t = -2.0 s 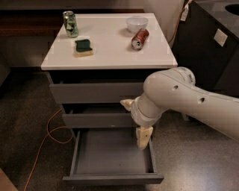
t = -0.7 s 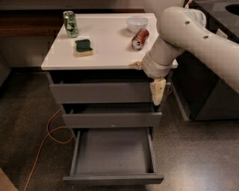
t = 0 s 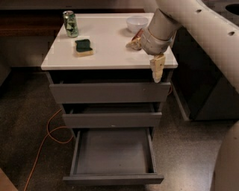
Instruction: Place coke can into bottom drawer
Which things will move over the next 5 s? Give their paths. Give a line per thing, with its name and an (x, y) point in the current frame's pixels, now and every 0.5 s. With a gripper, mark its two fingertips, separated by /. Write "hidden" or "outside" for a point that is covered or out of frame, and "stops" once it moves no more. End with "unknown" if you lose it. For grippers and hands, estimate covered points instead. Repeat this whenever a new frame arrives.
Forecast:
red coke can: (140, 39) (140, 39) (142, 44) (143, 49) (143, 49) (143, 49) (143, 49) (143, 49) (141, 48) (140, 48) (140, 45)
robot gripper: (126, 46)/(157, 82) (130, 31)/(162, 68) (132, 26)/(164, 63) (132, 26)/(164, 63) (132, 27)/(164, 63) (131, 29)/(165, 60) (129, 31)/(165, 56) (128, 35)/(163, 54) (129, 40)/(156, 54) (130, 46)/(148, 55) (130, 45)/(146, 52)

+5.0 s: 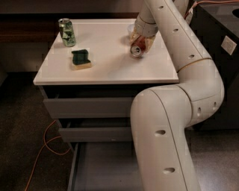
red coke can: (140, 45) (137, 39) (132, 41) (126, 47) (119, 53) (118, 54) (117, 55) (113, 68) (109, 80) (105, 91) (103, 98)
robot gripper: (130, 45)/(146, 52) (127, 38)/(143, 47) (122, 39)/(138, 50) (115, 44)/(132, 57) (109, 50)/(126, 63) (107, 51)/(125, 65) (105, 52)/(123, 67) (100, 66)/(121, 78) (95, 80)/(118, 88) (91, 93)/(117, 98) (90, 100)/(115, 102)

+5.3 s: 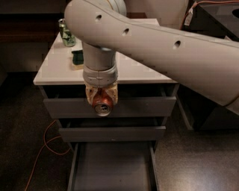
red coke can: (103, 101) (103, 102) (102, 106) (105, 122) (106, 134) (107, 140) (110, 140) (113, 139) (112, 140) (108, 146) (103, 156)
robot gripper: (90, 104)/(114, 104) (90, 105)/(114, 105) (90, 109)/(114, 109) (94, 124)/(116, 122) (96, 137)/(117, 133) (97, 142)/(117, 138) (101, 142)/(120, 138) (104, 140)/(122, 137) (103, 141)/(122, 138) (99, 146)/(117, 144) (94, 154)/(112, 153)

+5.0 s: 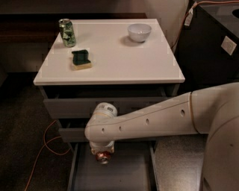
red coke can: (103, 156) (100, 160) (99, 165) (102, 167) (107, 169) (112, 172) (117, 174) (118, 174) (118, 176) (119, 178) (118, 179)
robot gripper: (94, 154)/(112, 153) (91, 159)/(109, 158) (90, 164)/(107, 162) (94, 165)/(111, 165) (99, 167)/(115, 167) (105, 170)/(120, 170) (110, 172)/(124, 172) (112, 172)/(125, 172) (112, 174)/(125, 174) (112, 176)/(125, 176) (111, 176)/(126, 177)

